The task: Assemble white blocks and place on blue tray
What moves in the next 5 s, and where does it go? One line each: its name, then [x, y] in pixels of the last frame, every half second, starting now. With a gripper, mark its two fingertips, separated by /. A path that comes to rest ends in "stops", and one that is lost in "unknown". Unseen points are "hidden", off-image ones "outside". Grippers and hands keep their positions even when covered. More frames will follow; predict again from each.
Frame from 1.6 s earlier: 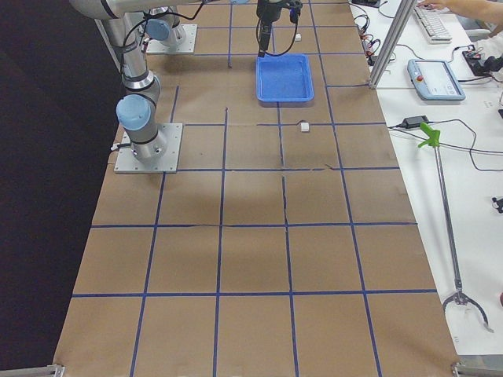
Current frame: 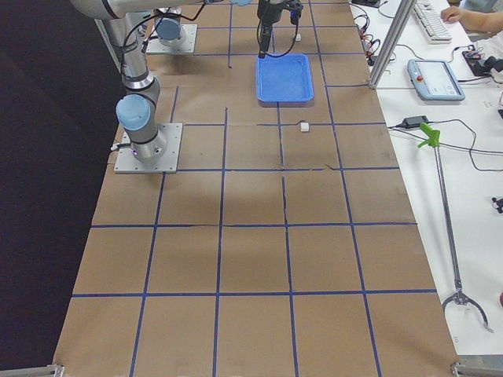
small white block: [299, 37] hidden hidden hidden hidden hidden [289, 59] [283, 70] [280, 75] stops
right gripper: [262, 58]/[263, 52] [264, 58]/[274, 58] [266, 57]/[284, 65] [274, 68]/[297, 76] [289, 89]/[312, 92] [302, 108]/[325, 108] [301, 124]/[320, 124] [299, 127]/[315, 128] [299, 129]/[313, 129] [300, 129]/[311, 129] [301, 126]/[308, 126]
left gripper: outside outside outside outside outside [296, 35]/[298, 32] [285, 59]/[292, 58] [279, 69]/[287, 69] [276, 74]/[284, 74] [274, 76]/[284, 76] [269, 70]/[288, 69]

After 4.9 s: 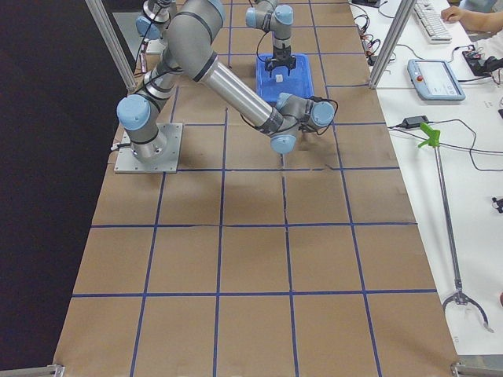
right gripper: [301, 128]/[308, 128] [302, 119]/[309, 119] [303, 109]/[310, 109] [296, 101]/[303, 101] [288, 93]/[296, 93] [280, 85]/[288, 85] [277, 84]/[284, 84] stops
left gripper: [270, 76]/[289, 75] [262, 47]/[282, 45] [254, 18]/[275, 15] outside outside outside outside outside outside outside outside

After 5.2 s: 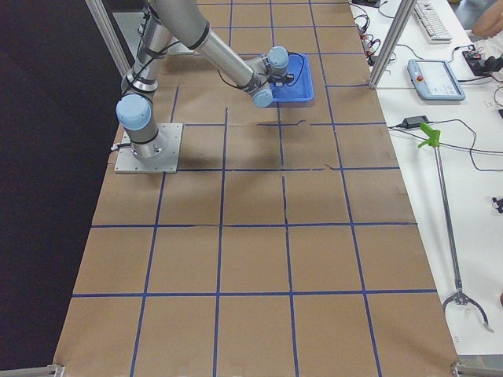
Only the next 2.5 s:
right gripper: [275, 83]/[283, 83] [277, 81]/[288, 83] [278, 79]/[292, 82] [280, 77]/[297, 82] [279, 75]/[297, 84] [279, 73]/[296, 86]

